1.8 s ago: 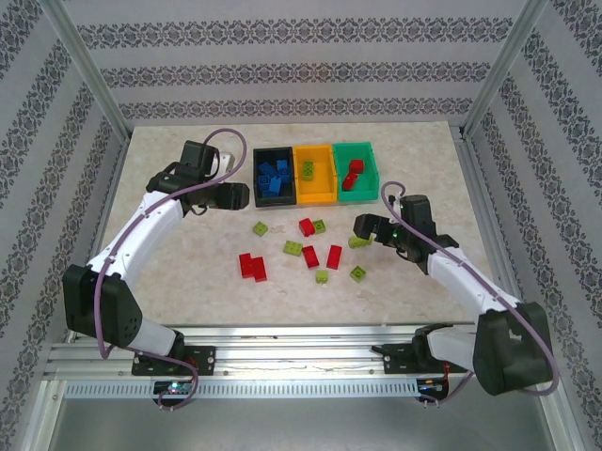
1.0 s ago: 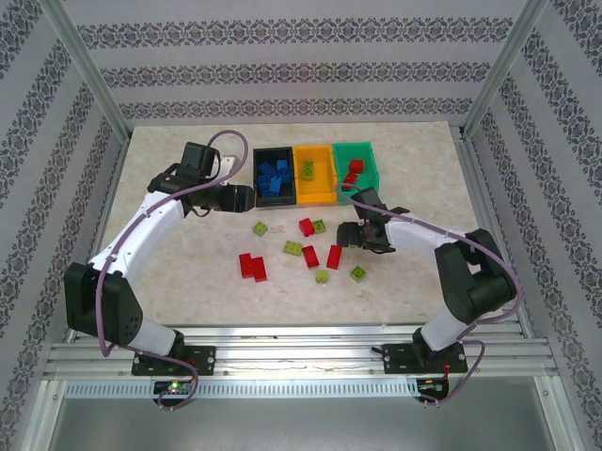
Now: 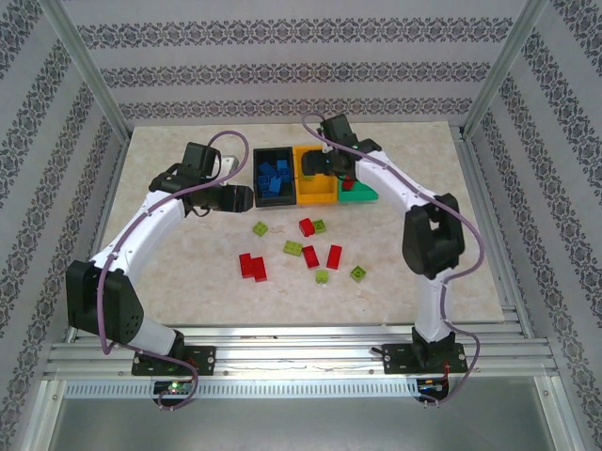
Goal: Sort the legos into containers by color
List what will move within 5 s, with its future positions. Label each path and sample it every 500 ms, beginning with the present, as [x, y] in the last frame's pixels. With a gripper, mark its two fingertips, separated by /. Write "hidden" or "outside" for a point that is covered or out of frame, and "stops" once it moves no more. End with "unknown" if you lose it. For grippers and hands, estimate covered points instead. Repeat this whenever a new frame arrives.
small lime green brick: [319, 226] [319, 226] hidden hidden hidden [309, 186] hidden [309, 186] stops
robot's right gripper: [309, 166]/[333, 165] [318, 205]/[339, 203] [317, 229]/[335, 226] [312, 229]/[327, 227] [312, 216]/[323, 215] [306, 171]/[323, 170] [297, 226]/[313, 221] [285, 251]/[299, 241] [287, 255]/[299, 243] [291, 256]/[298, 248] [298, 222]/[307, 217]

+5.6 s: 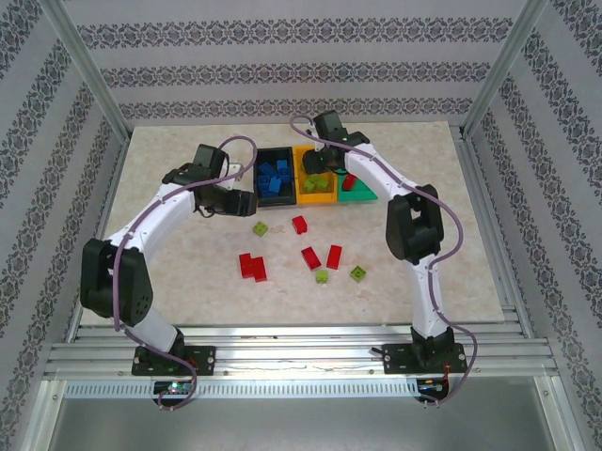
small lime green brick: [261, 228] [261, 228] [261, 228] [261, 228] hidden hidden hidden hidden hidden [321, 166] [321, 166]
robot's left gripper: [230, 206]/[252, 208] [235, 214]/[256, 215] [239, 224]/[260, 225] [247, 230]/[266, 233] [249, 231]/[258, 234] [257, 231]/[264, 234] [260, 214]/[267, 217] [304, 157]/[311, 159] [306, 167]/[323, 169] [290, 183]/[308, 186] [260, 205]/[279, 210]
robot's right gripper: [310, 165]/[323, 163] [316, 180]/[332, 176] [320, 230]/[335, 225] [316, 221]/[331, 217] [314, 221]/[329, 217] [314, 220]/[329, 216] [315, 222]/[329, 219] [329, 217]/[343, 216] [339, 213]/[353, 215] [338, 213]/[351, 215] [346, 242]/[360, 245]

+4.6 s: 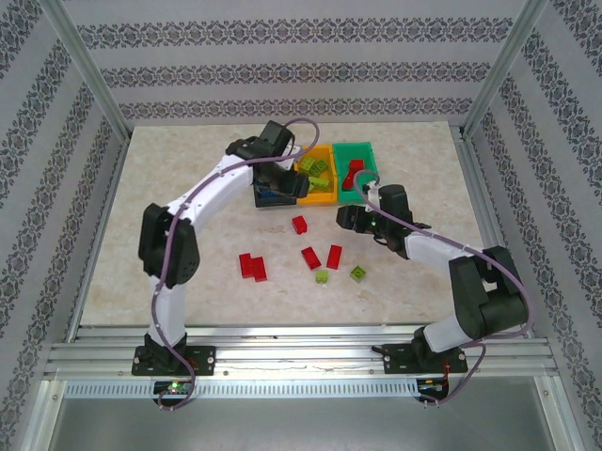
small lime green brick: [358, 273] [358, 273] [358, 273] hidden hidden hidden hidden hidden [313, 172] stops
robot's left gripper: [283, 188]/[302, 192] [259, 208]/[278, 213] [261, 209]/[280, 214] [262, 209]/[281, 215] [261, 209]/[279, 214] [260, 210]/[278, 215] [259, 211]/[277, 217] [259, 210]/[277, 216] [259, 210]/[277, 215] [256, 207]/[274, 213] [255, 207]/[273, 212]
robot's right gripper: [338, 214]/[351, 216] [350, 252]/[364, 255] [349, 271]/[367, 272] [351, 276]/[365, 275] [338, 245]/[351, 244] [314, 176]/[328, 175] [314, 180]/[331, 179] [318, 231]/[335, 227] [316, 261]/[332, 256] [312, 279]/[328, 274] [314, 279]/[324, 275]

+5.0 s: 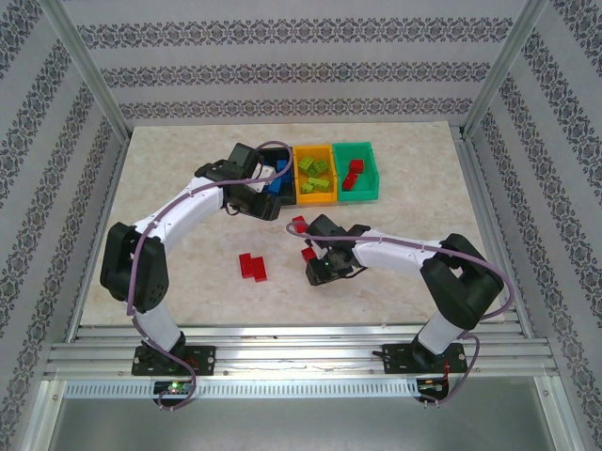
long red brick: hidden [334, 256] [334, 256] [334, 256] [334, 256] [338, 255] [344, 231] [349, 192] [353, 174] [353, 182] hidden
robot's right gripper: [314, 279]/[324, 275] [302, 208]/[312, 208] [303, 168]/[317, 170] [321, 217]/[336, 217] [327, 252]/[343, 250] [331, 256]/[340, 254] [347, 206]/[356, 206] [352, 156]/[361, 157] [348, 160]/[363, 162] [352, 175]/[366, 176] [312, 235]/[328, 230]

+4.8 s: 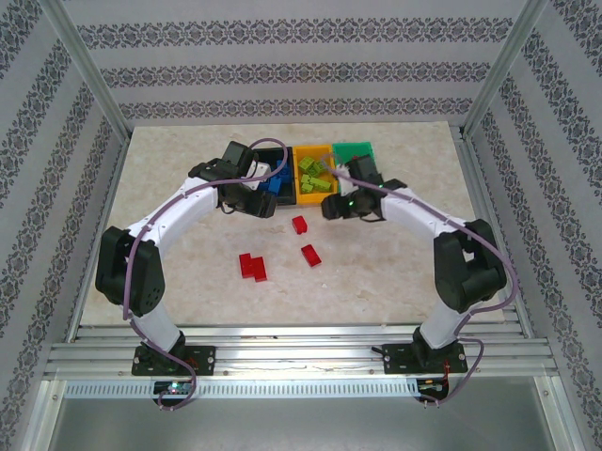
long red brick: [311, 256] [311, 256] [311, 256] hidden hidden hidden [349, 170] stops
robot's right gripper: [326, 210]/[342, 208] [306, 251]/[322, 243] [306, 259]/[317, 253] [327, 225]/[335, 224] [349, 155]/[363, 157] [331, 183]/[346, 182] [296, 219]/[310, 215] [293, 227]/[305, 222] [308, 215]/[316, 213] [351, 172]/[359, 173] [353, 172]/[366, 174]

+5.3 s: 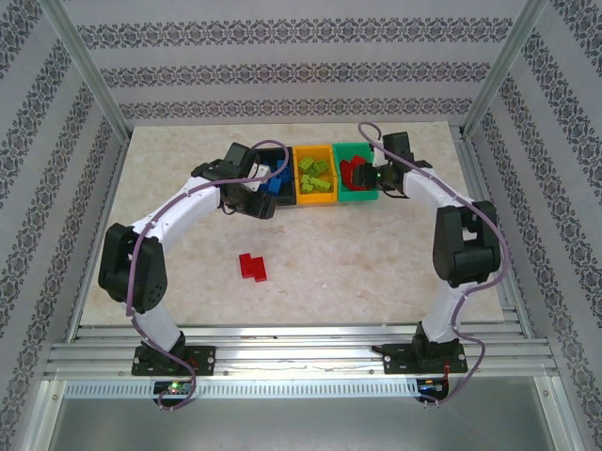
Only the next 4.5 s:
long red brick: [246, 266] [246, 266] [246, 266] [246, 266] [246, 266] [247, 263] [259, 237] [300, 192] [343, 181] [383, 239]
robot's left gripper: [250, 205]/[268, 211] [248, 207]/[267, 213] [240, 223]/[260, 228] [235, 257]/[255, 255] [236, 256]/[254, 252] [240, 259]/[249, 258] [251, 228]/[260, 226] [298, 182]/[306, 181] [334, 161]/[346, 159] [330, 166]/[348, 164]
robot's right gripper: [355, 178]/[368, 179] [334, 214]/[346, 213] [329, 220]/[341, 220] [326, 224]/[338, 223] [326, 223]/[337, 223] [326, 223]/[337, 223] [335, 217]/[345, 219] [356, 211]/[366, 216] [362, 206]/[371, 211] [361, 205]/[370, 210]

